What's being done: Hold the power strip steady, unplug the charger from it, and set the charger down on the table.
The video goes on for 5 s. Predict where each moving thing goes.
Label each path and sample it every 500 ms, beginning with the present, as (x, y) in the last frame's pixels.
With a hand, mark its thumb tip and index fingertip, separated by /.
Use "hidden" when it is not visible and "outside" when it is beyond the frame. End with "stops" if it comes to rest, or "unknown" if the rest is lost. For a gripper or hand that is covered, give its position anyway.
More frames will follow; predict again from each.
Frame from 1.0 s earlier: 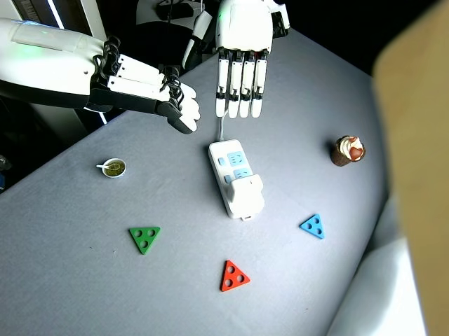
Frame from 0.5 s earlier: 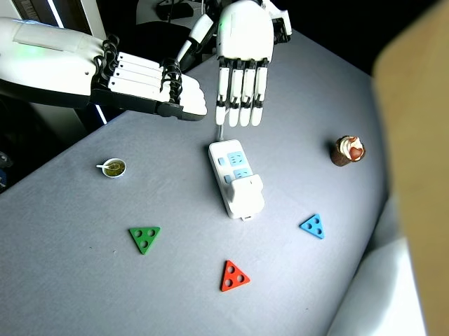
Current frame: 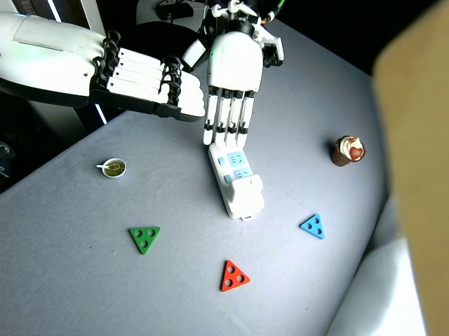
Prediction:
left robot hand: (109, 100)/(199, 84) (115, 110)/(200, 106) (123, 118)/(198, 121) (142, 139)/(208, 151) (169, 164)/(229, 181) (190, 179)/(250, 198) (206, 186)/(270, 206) (222, 193)/(290, 215) (226, 197)/(292, 220) (227, 196)/(281, 215) (230, 194)/(268, 205)
right robot hand: (174, 81)/(207, 144) (171, 96)/(212, 152) (175, 106)/(213, 159) (176, 112)/(212, 165) stops

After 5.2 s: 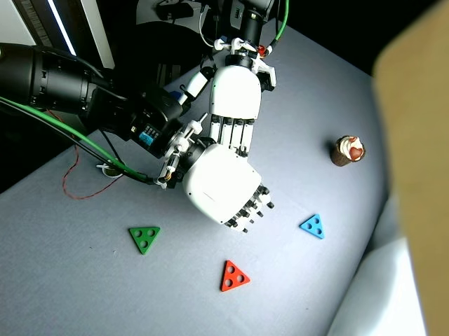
white charger: hidden hidden hidden (218, 181) (194, 189) (194, 202) (199, 213) stops
left robot hand: (231, 193)/(262, 200) (231, 194)/(262, 199) (226, 195)/(265, 196) (206, 182)/(242, 178) (183, 190)/(214, 180) (170, 177)/(213, 175) (155, 153)/(214, 162) (120, 117)/(191, 132) (109, 129)/(183, 133) (115, 125)/(191, 126) (114, 125)/(189, 126)
right robot hand: (175, 114)/(210, 166) (175, 114)/(210, 166) (175, 114)/(210, 166) (175, 114)/(210, 166) (175, 114)/(210, 166) (174, 114)/(210, 166) (174, 113)/(210, 165) (175, 108)/(211, 162) (183, 97)/(223, 155) (187, 86)/(233, 146) (187, 81)/(234, 142)

